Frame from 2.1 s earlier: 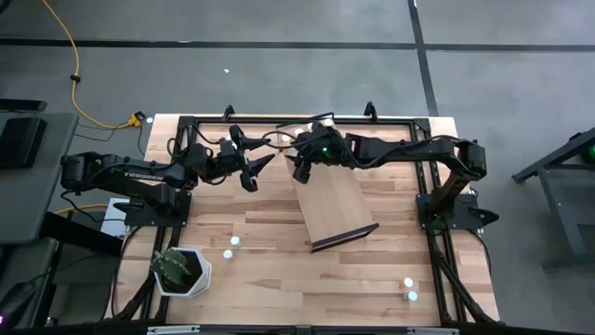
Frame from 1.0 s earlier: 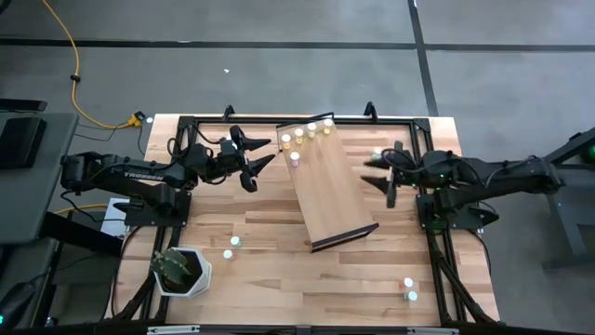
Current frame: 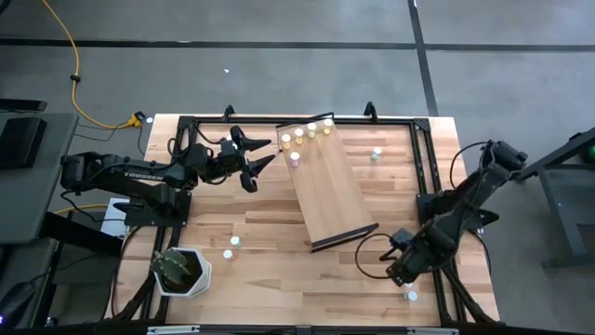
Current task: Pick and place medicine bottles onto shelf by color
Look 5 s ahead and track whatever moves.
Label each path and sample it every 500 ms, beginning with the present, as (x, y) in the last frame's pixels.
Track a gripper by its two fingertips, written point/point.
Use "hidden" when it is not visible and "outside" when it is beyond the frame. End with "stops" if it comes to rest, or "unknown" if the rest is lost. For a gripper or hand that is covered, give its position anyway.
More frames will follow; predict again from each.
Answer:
pink medicine bottle with white cap: (405, 284) hidden hidden hidden hidden hidden hidden hidden hidden (311, 186) (303, 183)
robot's left gripper: (272, 141)/(275, 155) (272, 143)/(276, 157) (272, 143)/(276, 156) (272, 143)/(276, 157) (272, 143)/(276, 157) (272, 143)/(276, 157) (272, 143)/(276, 157) (272, 143)/(276, 157) (273, 144)/(276, 158) (280, 165)/(281, 166) (294, 175)/(294, 175)
robot's right gripper: (405, 274)/(415, 267) (405, 281)/(416, 275) (404, 283)/(415, 277) (405, 284)/(416, 278) (405, 284)/(415, 278) (408, 283)/(413, 279) (397, 280)/(401, 275) (359, 246)/(360, 238) (332, 174)/(335, 167) (317, 186)/(317, 179) (307, 184)/(308, 177)

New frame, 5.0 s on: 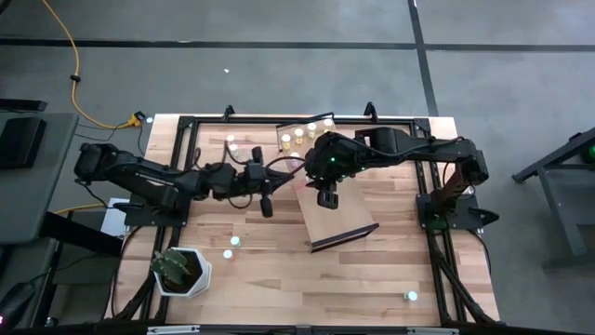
pink medicine bottle with white cap: (303, 183) (303, 183) (303, 181) (304, 183) (309, 190) (314, 198) (314, 198) hidden hidden hidden hidden
robot's left gripper: (294, 175)/(294, 175) (303, 177)/(303, 177) (303, 178)/(303, 178) (303, 178)/(303, 178) (287, 163)/(287, 163) (280, 162)/(280, 162) (281, 163)/(281, 163) (281, 163)/(281, 163) (281, 163)/(281, 163) (281, 163)/(281, 163) (293, 179)/(293, 179)
robot's right gripper: (307, 184)/(308, 177) (307, 181)/(308, 174) (302, 179)/(303, 171) (298, 177)/(299, 169) (305, 169)/(306, 161) (318, 172)/(319, 167) (325, 196)/(326, 184) (321, 206)/(319, 188) (321, 201)/(320, 192) (322, 199)/(321, 193) (323, 192)/(323, 185)

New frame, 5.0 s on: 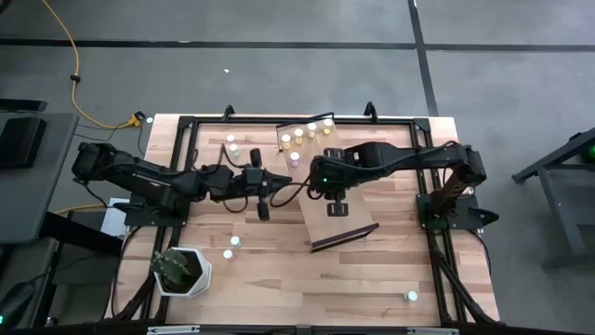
robot's left gripper: (293, 179)/(293, 179) (312, 184)/(312, 184) (313, 185)/(313, 185) (311, 187)/(311, 187) (311, 187)/(311, 187) (309, 188)/(309, 188) (308, 182)/(308, 182) (308, 181)/(308, 181) (308, 182)/(308, 182) (307, 181)/(307, 181) (303, 174)/(303, 174)
robot's right gripper: (323, 192)/(323, 185) (320, 193)/(319, 187) (320, 192)/(319, 186) (318, 189)/(317, 183) (319, 184)/(319, 178) (344, 193)/(348, 181) (334, 194)/(338, 180) (326, 195)/(329, 181) (325, 192)/(328, 182) (326, 188)/(328, 182) (329, 177)/(331, 170)

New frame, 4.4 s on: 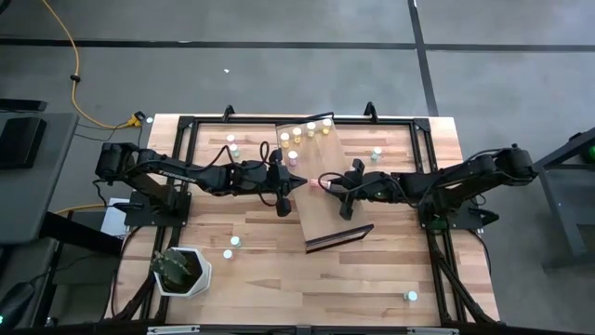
pink medicine bottle with white cap: (320, 184) hidden hidden hidden hidden hidden hidden (304, 162) stops
robot's left gripper: (308, 182)/(308, 182) (301, 175)/(301, 175) (309, 173)/(309, 173) (309, 173)/(309, 173) (310, 174)/(310, 174) (301, 165)/(301, 165) (276, 164)/(276, 164) (265, 162)/(265, 162) stops
robot's right gripper: (326, 189)/(328, 183) (330, 178)/(332, 171) (322, 180)/(323, 173) (320, 179)/(320, 172) (315, 178)/(316, 171) (313, 169)/(314, 162) (309, 156)/(311, 149) (307, 162)/(309, 155) stops

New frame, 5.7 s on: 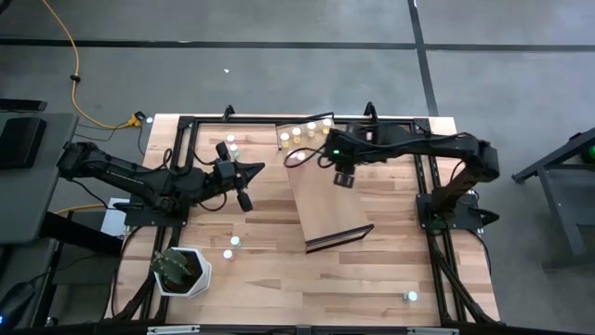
robot's left gripper: (265, 164)/(265, 164) (272, 167)/(272, 167) (294, 161)/(294, 161) (269, 146)/(269, 146) (267, 148)/(267, 148) (247, 135)/(254, 140) (230, 138)/(244, 143) (227, 140)/(240, 143) (230, 143)/(243, 146) (234, 148)/(244, 150) (231, 148)/(239, 150)
robot's right gripper: (336, 163)/(339, 152) (366, 165)/(372, 157) (363, 158)/(369, 151) stops

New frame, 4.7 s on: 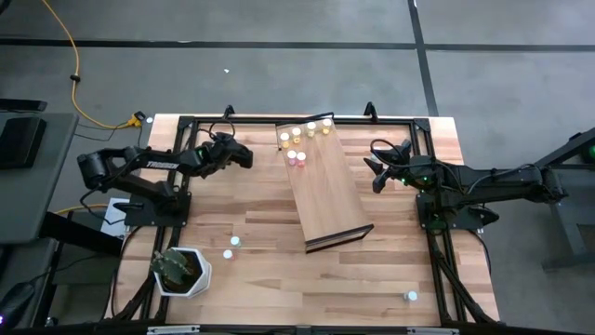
green medicine bottle with white cap: hidden hidden (239, 147) (248, 143) (262, 152) (278, 168) (295, 185) (297, 182) stops
robot's left gripper: (234, 148)/(242, 150) (232, 149)/(239, 151) (233, 149)/(238, 151) (248, 146)/(252, 148) (265, 152)/(267, 157) (297, 185)/(299, 191) (294, 181)/(296, 187) (296, 177)/(298, 183) (297, 177)/(299, 183) (296, 175)/(299, 184) (297, 169)/(301, 183)

